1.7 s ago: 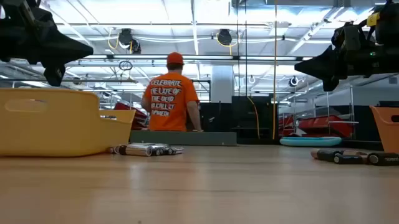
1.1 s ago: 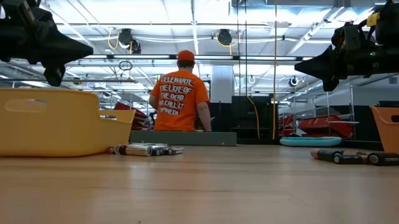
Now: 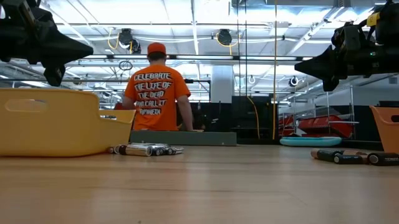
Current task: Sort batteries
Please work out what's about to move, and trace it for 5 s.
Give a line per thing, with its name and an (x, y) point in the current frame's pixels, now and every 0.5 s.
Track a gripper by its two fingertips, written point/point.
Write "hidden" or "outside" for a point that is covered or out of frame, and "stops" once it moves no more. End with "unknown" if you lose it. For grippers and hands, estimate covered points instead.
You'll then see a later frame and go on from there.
yellow plastic basket: (62, 122) (62, 122) (62, 122) (62, 122) (62, 122) (62, 122) (62, 122) (62, 122) (62, 122) (59, 122) (53, 122)
robot's left gripper: (92, 51)/(91, 49) (92, 51)/(91, 49) (93, 53)/(93, 51) (94, 51)/(94, 50) (94, 41)/(94, 39) (95, 41)/(95, 39) (102, 39)/(103, 39) (139, 45)/(139, 45) (171, 76)/(168, 75) (139, 120)/(131, 122) (87, 127)/(74, 129)
robot's right gripper: (294, 68)/(294, 68) (294, 63)/(294, 63) (294, 70)/(294, 70) (295, 79)/(295, 79) (294, 73)/(294, 73) (294, 72)/(294, 72) (293, 81)/(293, 81) (274, 72)/(274, 72) (269, 83)/(269, 83) (271, 87)/(271, 87) (270, 82)/(270, 82)

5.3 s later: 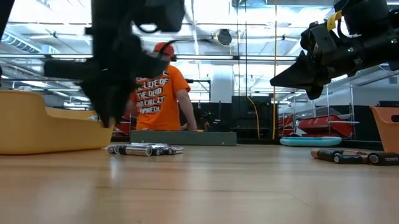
silver battery: (161, 147) (161, 147) (161, 147) (161, 147) (162, 147) (121, 110) hidden hidden hidden hidden hidden
robot's left gripper: (121, 123)/(111, 127) (165, 127)/(159, 129) (164, 146)/(156, 149) (164, 150)/(160, 151) (165, 154)/(163, 155) (128, 105)/(126, 105) (84, 113)/(79, 114) (139, 115)/(133, 118) (145, 137)/(136, 143) (145, 135)/(136, 138) (143, 138)/(133, 140)
robot's right gripper: (270, 82)/(270, 82) (270, 83)/(270, 83) (271, 84)/(271, 84) (271, 85)/(271, 85) (271, 85)/(271, 85) (272, 86)/(272, 86) (274, 85)/(274, 85) (274, 87)/(274, 87) (275, 88)/(275, 88) (276, 91)/(276, 91) (276, 92)/(276, 92)

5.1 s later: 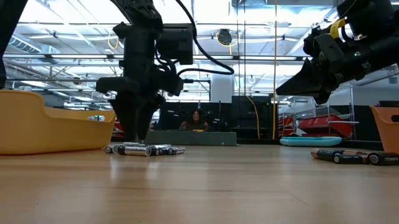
silver battery: (137, 146) (138, 147) (141, 146) (142, 146) (143, 146) (144, 146) (146, 141) (153, 124) hidden hidden hidden
robot's left gripper: (142, 140)/(132, 142) (142, 145)/(132, 148) (149, 145)/(141, 147) (152, 145)/(147, 147) (152, 145)/(152, 147) (146, 157)/(145, 159) (151, 156)/(150, 158) (155, 107)/(155, 107) (71, 130)/(70, 131) (72, 129)/(72, 134) (90, 107)/(91, 111)

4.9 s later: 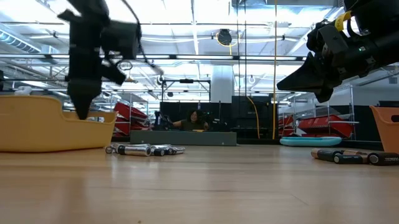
silver battery with black end: (135, 151) (135, 151) (135, 151) (135, 151) (129, 151) (125, 149) (115, 133) (84, 115) hidden hidden hidden
robot's left gripper: (83, 115)/(84, 120) (124, 112)/(117, 113) (143, 135)/(132, 140) (145, 141)/(133, 148) (137, 148)/(129, 152) (128, 167)/(116, 173) (121, 146)/(118, 147) (89, 109)/(88, 109) (81, 106)/(74, 112) (133, 104)/(128, 109) (168, 100)/(168, 105)
robot's right gripper: (277, 86)/(277, 86) (277, 86)/(277, 86) (278, 85)/(278, 85) (278, 85)/(278, 85) (278, 85)/(278, 85) (278, 85)/(278, 85) (278, 85)/(278, 85) (279, 86)/(279, 86) (280, 85)/(280, 86) (286, 99)/(283, 102) (333, 142)/(324, 144)

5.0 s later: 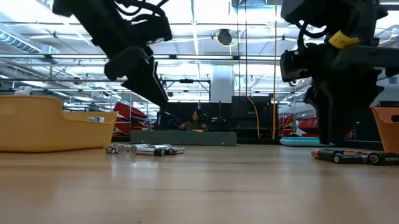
orange plastic basket: (390, 129) (390, 129) (390, 129) (390, 129) (390, 129) (390, 129) (389, 130) (387, 130) (385, 131) (370, 132) (365, 131)
black and copper battery: (344, 153) (344, 153) (344, 153) (344, 153) (343, 152) (338, 114) hidden hidden hidden hidden hidden
black and copper battery: (360, 154) (360, 154) (360, 154) (360, 154) (360, 154) (360, 154) (360, 154) (360, 154) (360, 154) (334, 153) (322, 152)
black battery with white lettering: (385, 159) (385, 159) (385, 159) (385, 159) (385, 159) (385, 159) (385, 159) (385, 159) (385, 159) (371, 159) (367, 158)
robot's left gripper: (168, 100)/(168, 105) (171, 102)/(170, 107) (171, 102)/(170, 108) (170, 103)/(169, 108) (168, 107)/(165, 112) (169, 109)/(164, 114) (185, 99)/(187, 100) (180, 108)/(179, 107) (173, 108)/(170, 112) (168, 110)/(165, 115) (164, 116)/(161, 119)
robot's right gripper: (333, 142)/(324, 144) (337, 151)/(329, 149) (353, 146)/(346, 144) (336, 153)/(333, 149) (339, 170)/(337, 169) (316, 131)/(316, 131) (385, 84)/(384, 84) outside outside (342, 153)/(343, 150) (349, 106)/(346, 105)

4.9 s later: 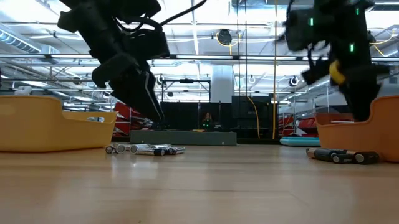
orange plastic basket: (365, 131) (365, 131) (365, 131) (367, 128) (368, 131) (367, 131) (367, 131) (372, 134) stops
black and copper battery: (322, 152) (322, 152) (324, 153) (324, 153) (323, 139) (351, 94) hidden hidden hidden hidden hidden
robot's left gripper: (163, 118)/(159, 120) (165, 116)/(162, 118) (163, 117)/(159, 120) (163, 117)/(158, 120) (166, 115)/(162, 117) (166, 116)/(162, 118) (165, 116)/(161, 118) (167, 115)/(163, 118) (175, 109)/(173, 109) (190, 73)/(192, 73) (176, 92)/(178, 93)
robot's right gripper: (363, 124)/(360, 122) (290, 112)/(287, 115) (326, 152)/(317, 149) (321, 163)/(316, 162) (297, 148)/(297, 148) (364, 98)/(364, 98) outside outside (375, 85)/(367, 90) (320, 132)/(319, 133) (338, 147)/(336, 146)

